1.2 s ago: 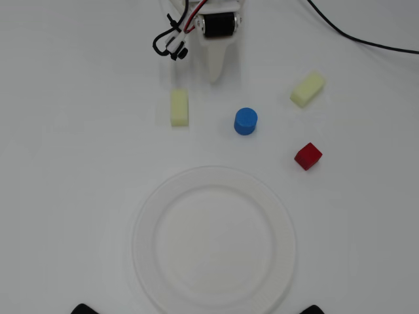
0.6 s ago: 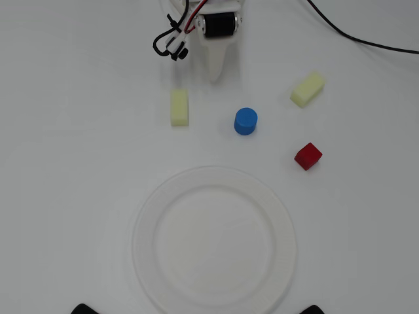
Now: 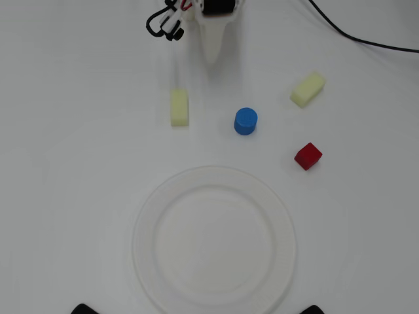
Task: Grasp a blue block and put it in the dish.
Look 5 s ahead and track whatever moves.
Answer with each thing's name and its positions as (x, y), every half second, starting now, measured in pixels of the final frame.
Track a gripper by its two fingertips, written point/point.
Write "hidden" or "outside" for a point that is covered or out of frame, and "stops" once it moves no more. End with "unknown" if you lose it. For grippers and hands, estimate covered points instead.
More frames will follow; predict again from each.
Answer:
blue cylindrical block: (245, 121) (245, 121) (245, 121) (245, 121) (196, 122) (115, 138) (84, 128) (67, 110) (7, 52) hidden hidden
pale yellow block: (179, 108) (179, 108) (179, 108) (179, 108) (173, 106) (163, 103) stops
gripper: (210, 57)/(210, 57) (226, 69)/(231, 78) (245, 87)/(266, 128) (243, 106)/(261, 142) (242, 109)/(250, 123) (240, 101)/(241, 102) (108, 135)/(97, 172) (74, 107)/(73, 160) (73, 90)/(71, 132) (169, 64)/(170, 69) (198, 59)/(198, 59)

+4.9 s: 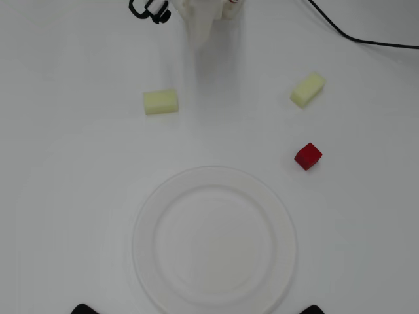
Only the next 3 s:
gripper: (198, 48)/(198, 48) (202, 71)/(202, 74) stops

